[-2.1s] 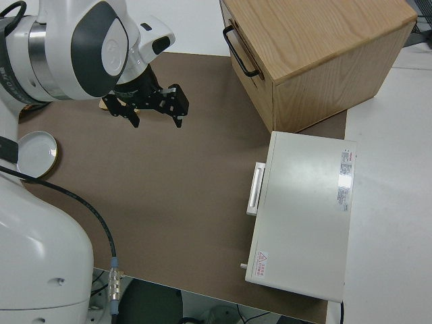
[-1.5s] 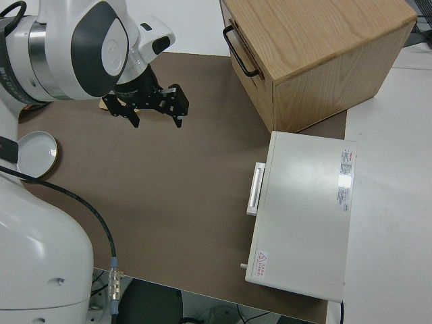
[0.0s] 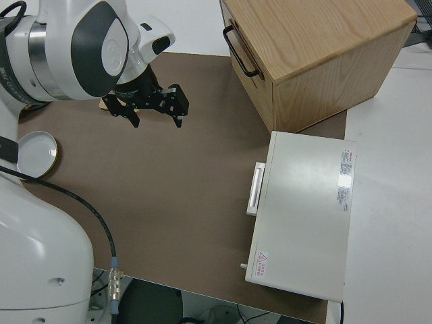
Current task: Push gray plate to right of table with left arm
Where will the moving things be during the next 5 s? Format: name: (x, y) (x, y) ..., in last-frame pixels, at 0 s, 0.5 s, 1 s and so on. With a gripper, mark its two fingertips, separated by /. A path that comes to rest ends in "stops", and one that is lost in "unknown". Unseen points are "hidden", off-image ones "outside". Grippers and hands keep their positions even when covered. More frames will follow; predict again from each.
gray plate: (36, 155) (36, 155) (36, 155) (36, 155) (36, 155) (36, 155) (36, 155) (37, 155) (49, 159) (61, 162) (74, 165)
left gripper: outside outside outside (13, 148)/(8, 159) (17, 150)/(12, 160) (22, 152)/(16, 162) (22, 154)/(18, 160) (23, 156)/(20, 159) (34, 159)/(31, 162) (45, 162)/(42, 164) (56, 165)/(53, 167)

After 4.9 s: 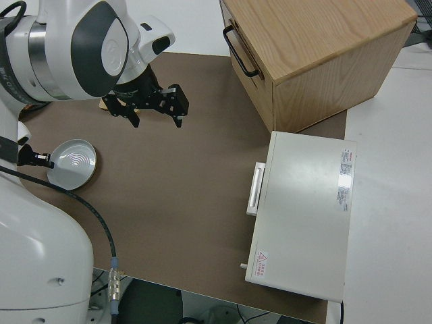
gray plate: (72, 165) (89, 169) (106, 173) (126, 178) (158, 185) (162, 186) (166, 187) stops
left gripper: (54, 165)/(51, 167) (70, 170)/(67, 171) (86, 174)/(84, 176) (105, 180)/(103, 181) (136, 188)/(133, 190) (142, 187)/(137, 189) (148, 185)/(141, 189) (150, 183)/(142, 187) (144, 179)/(135, 179) outside outside

